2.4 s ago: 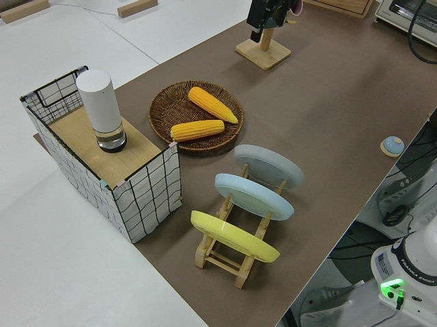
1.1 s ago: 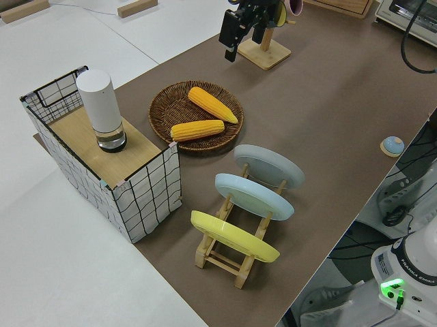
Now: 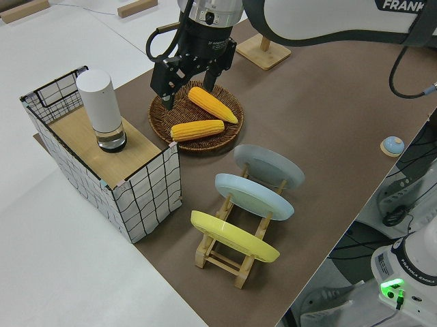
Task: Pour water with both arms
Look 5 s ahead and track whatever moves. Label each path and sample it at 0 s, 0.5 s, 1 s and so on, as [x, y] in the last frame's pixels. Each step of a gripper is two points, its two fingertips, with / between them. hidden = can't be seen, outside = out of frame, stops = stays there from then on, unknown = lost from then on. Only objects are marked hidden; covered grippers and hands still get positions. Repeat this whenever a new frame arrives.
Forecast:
robot's left gripper: [205, 89]/[167, 106] [167, 107]/[125, 129] [139, 97]/[99, 121] [123, 99]/[84, 121] [118, 95]/[82, 117] [118, 99]/[84, 121] [111, 104]/[88, 119] stops
robot's right gripper: outside outside outside outside outside outside outside/[294, 3] outside/[292, 2] outside outside outside

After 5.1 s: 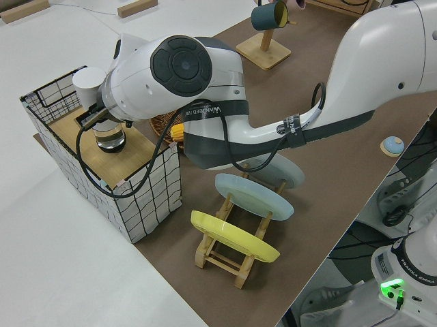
clear bottle with white sleeve: [100, 110] [100, 109] [100, 108] [102, 102] [109, 87] [116, 71] [136, 61] [162, 52] [188, 44] [221, 45] [252, 48]
pink mug: [294, 1] [295, 1] [296, 0] [296, 0] hidden hidden hidden hidden hidden hidden [334, 15]
robot's left gripper: [110, 104]/[87, 119] [109, 103]/[86, 119] [109, 103]/[86, 119] [110, 102]/[86, 117] [117, 88]/[93, 104] [126, 69]/[100, 85] [142, 55]/[115, 71] [160, 48]/[135, 66] [191, 42]/[168, 59] [223, 39]/[205, 55] [257, 47]/[243, 61]
robot's right gripper: outside outside outside outside outside outside outside outside outside outside [350, 7]/[349, 7]

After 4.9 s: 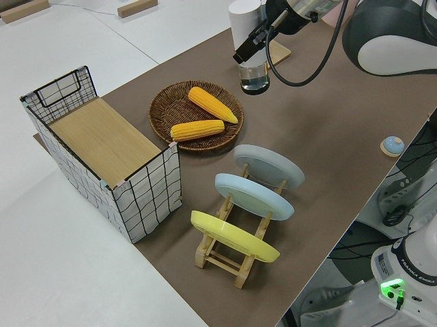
clear bottle with white sleeve: [250, 46] [266, 58] [277, 62] [287, 65] [296, 67] [296, 68] [296, 69] [296, 70] [297, 71] [299, 72] [304, 72]
pink mug: [336, 11] [318, 40] [303, 59] [288, 74] [276, 88] [274, 90] [275, 91] stops
robot's left gripper: [255, 45]/[240, 59] [270, 56]/[255, 70] [286, 64]/[272, 78] [296, 65]/[283, 78] [297, 65]/[285, 78] [298, 67]/[285, 80] [298, 68]/[286, 80] [298, 68]/[286, 81] [297, 70]/[285, 83] [300, 70]/[288, 82] [302, 72]/[291, 84]
robot's right gripper: [353, 4]/[352, 4] [333, 37]/[332, 36] [311, 68]/[310, 68] [297, 78]/[296, 78] [291, 87]/[289, 86] [293, 88]/[287, 86] [296, 87]/[283, 82] [300, 83]/[280, 74] [308, 66]/[287, 61] [323, 34]/[308, 38] outside/[338, 4]

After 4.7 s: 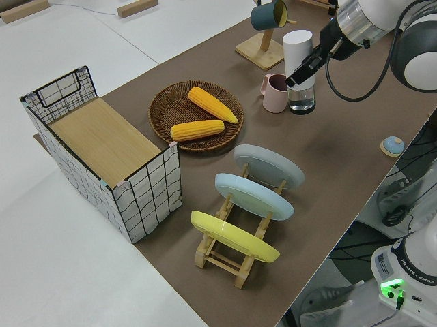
clear bottle with white sleeve: [300, 72] [307, 72] [314, 71] [311, 77] [307, 84] [303, 91] [302, 93] [302, 94] [302, 95] stops
robot's left gripper: [301, 70]/[289, 83] [308, 70]/[296, 82] [317, 69]/[304, 80] [317, 76]/[303, 86] [310, 84]/[297, 94] [307, 90]/[294, 99] [308, 89]/[294, 97] [308, 91]/[294, 98] [309, 96]/[294, 103] stops
robot's right gripper: [336, 11]/[325, 19] outside outside outside outside outside outside stops

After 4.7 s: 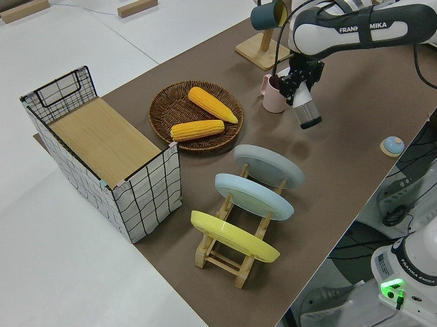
clear bottle with white sleeve: [299, 97] [300, 97] [301, 97] [303, 96] [304, 93] stops
robot's left gripper: [306, 96]/[291, 104] [307, 98]/[293, 106] [308, 96]/[294, 104] [310, 95]/[297, 104] [309, 90]/[296, 99] [309, 89]/[299, 99] [313, 91]/[302, 100] [314, 87]/[303, 96] [311, 92]/[301, 101] stops

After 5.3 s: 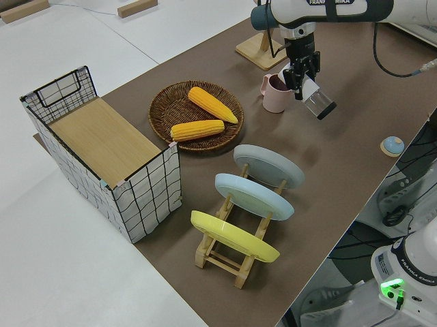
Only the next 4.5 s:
clear bottle with white sleeve: [307, 91] [307, 90] [307, 89] [308, 88] [309, 86] [311, 83] [309, 89] [307, 94] [293, 88] [286, 85]
robot's left gripper: [311, 91]/[301, 99] [311, 91]/[301, 99] [312, 90]/[301, 99] [312, 89]/[302, 97] [315, 85]/[304, 93] [315, 85]/[304, 93] [313, 88]/[303, 97] [311, 93]/[301, 103] [307, 89]/[297, 99] [283, 81]/[273, 93]

